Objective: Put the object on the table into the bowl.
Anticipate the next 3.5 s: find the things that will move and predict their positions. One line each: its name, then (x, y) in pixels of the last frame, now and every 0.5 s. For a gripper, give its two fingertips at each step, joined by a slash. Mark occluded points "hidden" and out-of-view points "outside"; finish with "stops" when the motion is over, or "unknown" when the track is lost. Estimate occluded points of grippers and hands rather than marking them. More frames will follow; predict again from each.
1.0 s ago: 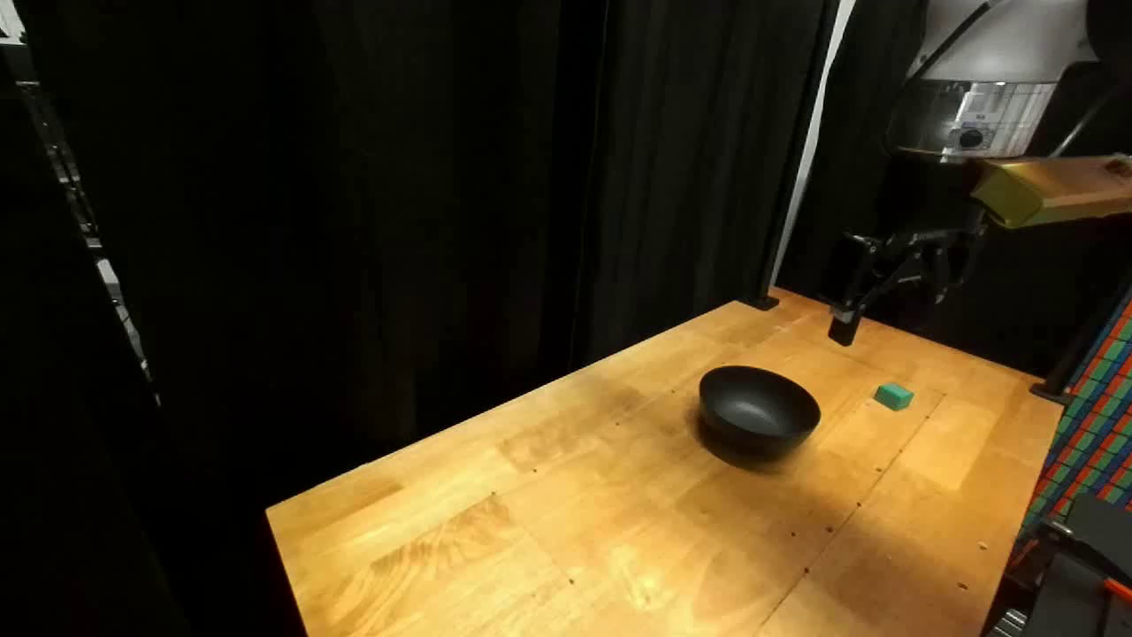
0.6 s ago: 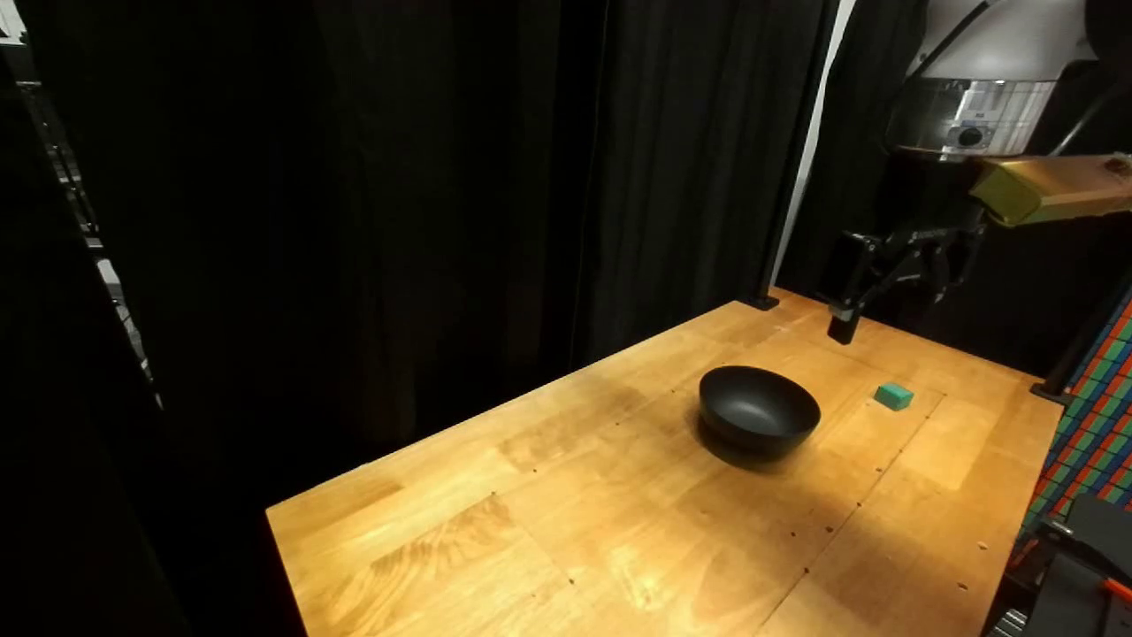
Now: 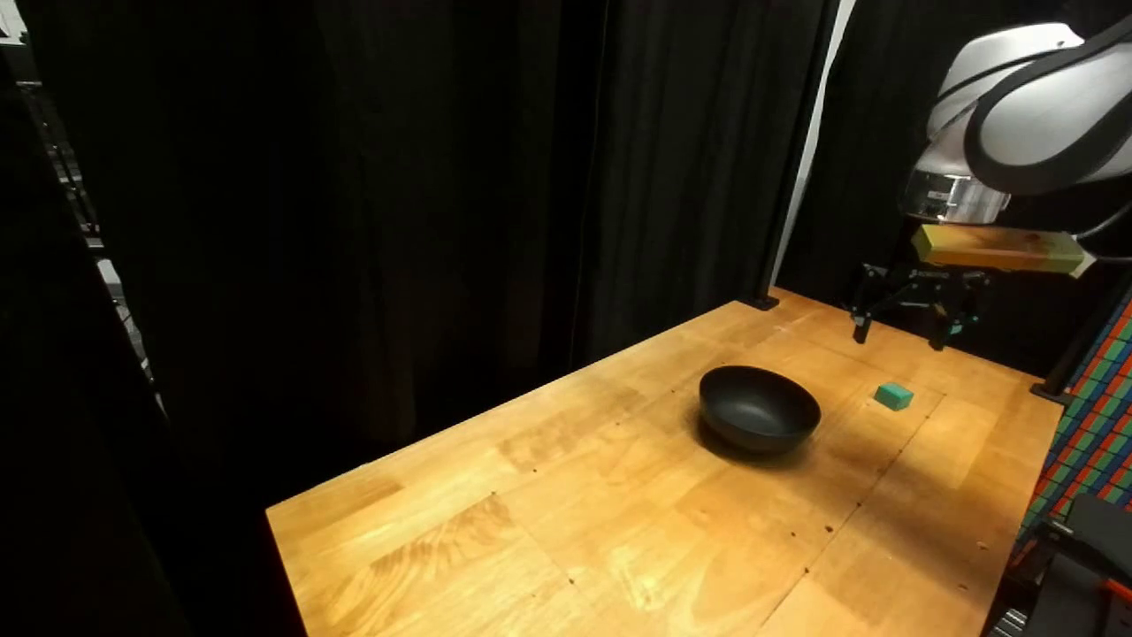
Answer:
green block: (893, 396) (893, 396) (893, 396) (891, 393) (889, 390) (862, 396) (818, 408) (773, 419)
gripper: (933, 347)/(862, 342) (916, 393)/(853, 376) (892, 401)/(838, 380) (921, 414)/(862, 396) (902, 406)/(870, 396) (897, 401)/(869, 393) (852, 376)/(823, 367) (802, 393)/(769, 385)

